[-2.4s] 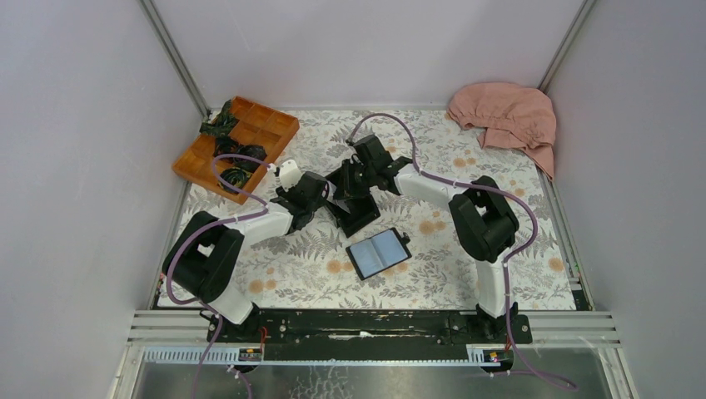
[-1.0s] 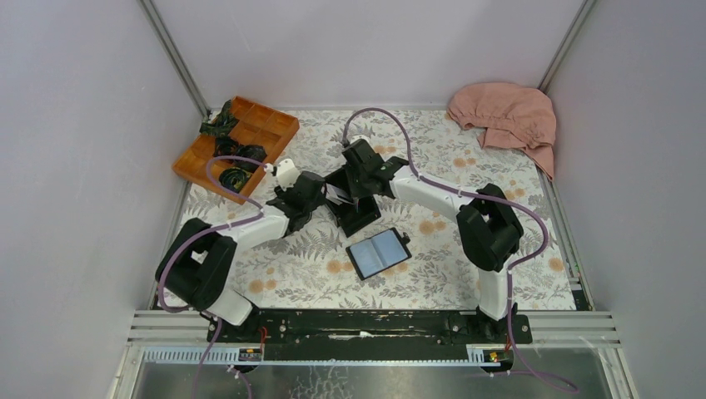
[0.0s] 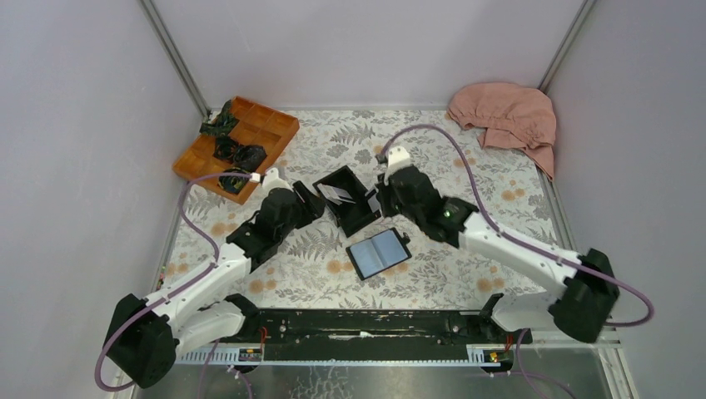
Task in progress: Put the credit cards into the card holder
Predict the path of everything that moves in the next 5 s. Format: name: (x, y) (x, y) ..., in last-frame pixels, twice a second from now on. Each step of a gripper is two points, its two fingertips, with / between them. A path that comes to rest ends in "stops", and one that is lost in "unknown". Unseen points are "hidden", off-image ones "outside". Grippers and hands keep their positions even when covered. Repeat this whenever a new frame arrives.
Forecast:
white credit card: (373, 201) (366, 228) (363, 227) (359, 236) (360, 240) (359, 233) (355, 225) (356, 223) (363, 223) (365, 225) (369, 224)
robot's left gripper: (311, 206)/(325, 200) (340, 213)/(350, 204) (351, 226)/(360, 215) (356, 233)/(364, 223) (361, 232)/(361, 232) (362, 227)/(362, 227) (352, 218)/(352, 218) (356, 213)/(356, 213) (361, 212)/(361, 212) (364, 213)/(364, 213) (366, 213)/(366, 213)
robot's right gripper: (377, 196)/(377, 196) (373, 231)/(373, 231) (370, 237)/(370, 237) (358, 244)/(358, 244) (359, 250)/(359, 250) (361, 252)/(376, 238) (391, 208)/(408, 205) (391, 209)/(401, 210) (377, 219)/(383, 220) (373, 222)/(377, 223) (374, 224)/(374, 224)

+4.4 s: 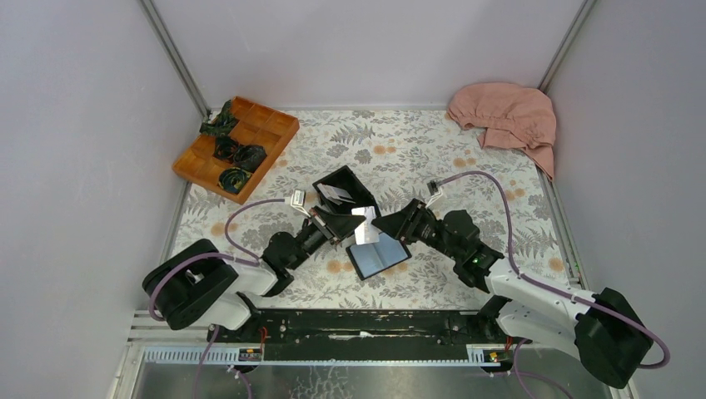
white credit card: (365, 225) (367, 224) (377, 227) (383, 247) stops
robot's left gripper: (363, 213)/(363, 213) (366, 213)/(366, 213) (353, 221)/(355, 218) (348, 242)/(351, 240) (355, 253)/(358, 252) stops
robot's right gripper: (373, 220)/(377, 221) (373, 224)/(373, 224) (382, 226)/(382, 226) (384, 245)/(384, 245) (388, 250)/(388, 250) stops

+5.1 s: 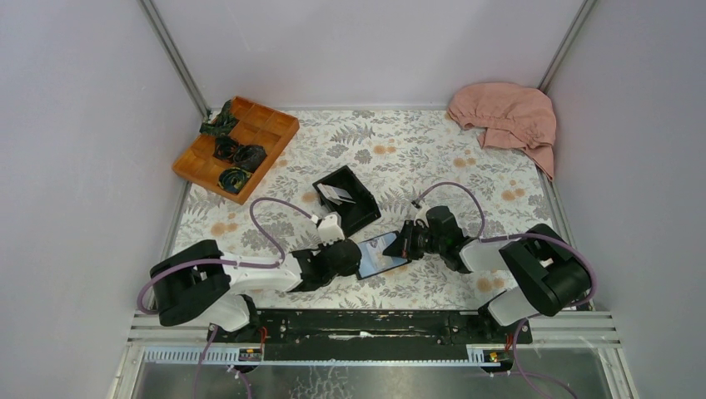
white credit card: (379, 251) (377, 252) (374, 254) (372, 255) (370, 258) (367, 261) (366, 263) (369, 262) (373, 262) stops
robot's left gripper: (355, 257)/(356, 256) (354, 257)/(355, 256) (354, 256)/(355, 256) (355, 257)/(355, 257) (355, 256)/(355, 256) (343, 258)/(350, 257) (333, 263)/(338, 261) (345, 265)/(346, 264) (357, 267)/(358, 267) stops
robot's right gripper: (384, 253)/(384, 253) (382, 254)/(382, 254) (369, 256)/(381, 255) (372, 258)/(382, 256) (367, 261)/(376, 258) (365, 263)/(378, 259) (369, 258)/(383, 254) (389, 255)/(411, 250) (397, 250)/(420, 249) (393, 256)/(411, 257) (395, 263)/(410, 266)

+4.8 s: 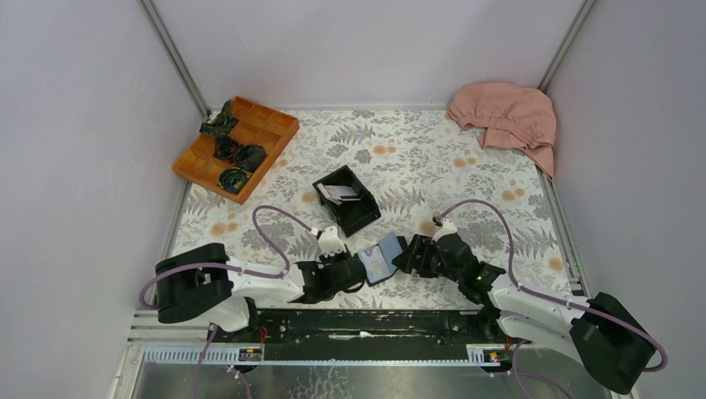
robot's left gripper: (357, 266)/(358, 266) (359, 265)/(360, 265) (358, 265)/(360, 264) (357, 265)/(359, 264) (351, 267)/(353, 267) (351, 268)/(361, 263) (358, 268)/(368, 263) (360, 262)/(367, 256) (360, 257)/(363, 255) (375, 247)/(376, 246) (378, 253)/(383, 253)
robot's right gripper: (393, 261)/(409, 263) (398, 261)/(412, 266) (399, 254)/(411, 259) (404, 262)/(409, 263) (407, 253)/(407, 253) (408, 254)/(408, 254) (404, 250)/(404, 250) (402, 252)/(402, 252) (399, 258)/(399, 258) (399, 268)/(399, 268) (397, 267)/(397, 267)

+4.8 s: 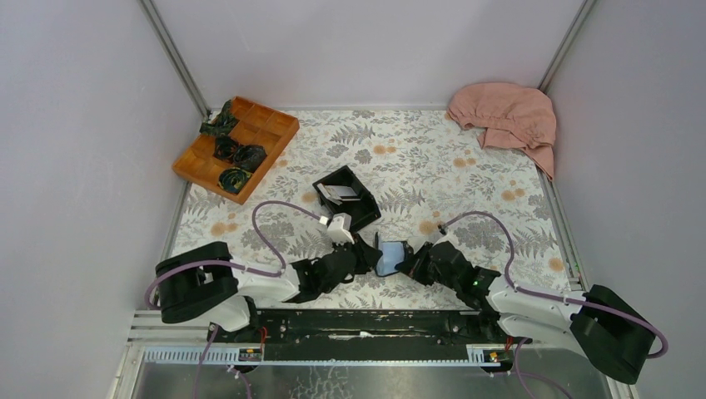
robot's left gripper: (376, 250)/(381, 250) (386, 253)/(393, 253) (385, 255)/(394, 255) (378, 258)/(388, 258) (374, 272)/(382, 271) (369, 274)/(376, 273) (374, 273)/(381, 271) stops
robot's right gripper: (397, 267)/(397, 267) (397, 269)/(397, 269) (393, 269)/(393, 269) (390, 270)/(390, 270) (386, 272)/(389, 273) (388, 271)/(396, 273) (395, 271)/(403, 274) (399, 267)/(411, 271) (403, 256)/(416, 261) (403, 249)/(414, 256) (396, 251)/(405, 258)

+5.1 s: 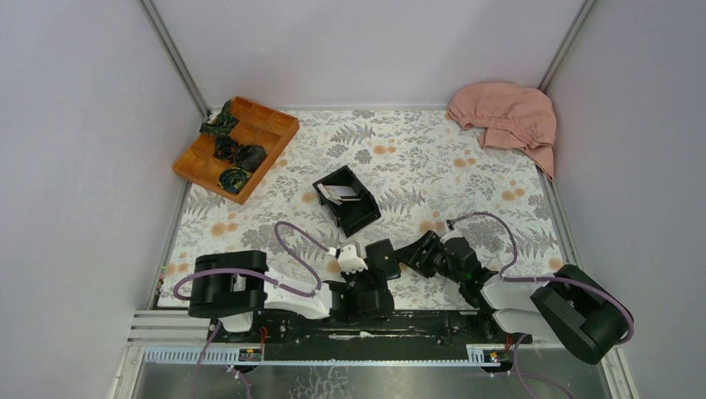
black card holder with blue sleeves: (383, 259) (383, 259) (383, 259) (382, 258) (382, 258) (380, 257) (379, 257) (378, 257) (374, 257) (366, 261) (362, 265)
robot's left gripper: (375, 273)/(383, 271) (375, 272)/(382, 271) (375, 272)/(382, 270) (375, 272)/(382, 270) (375, 271)/(382, 269) (374, 271)/(382, 269) (374, 271)/(382, 269) (374, 271)/(381, 268) (366, 270)/(376, 267) (346, 268)/(361, 263) (341, 266)/(358, 261)
robot's right gripper: (395, 251)/(403, 259) (389, 248)/(395, 256) (386, 247)/(390, 254) (386, 247)/(391, 253) (384, 257)/(389, 263) (382, 257)/(390, 263) (387, 255)/(396, 261) (388, 242)/(394, 248) (399, 245)/(407, 252) (392, 245)/(399, 251) (391, 248)/(398, 255)

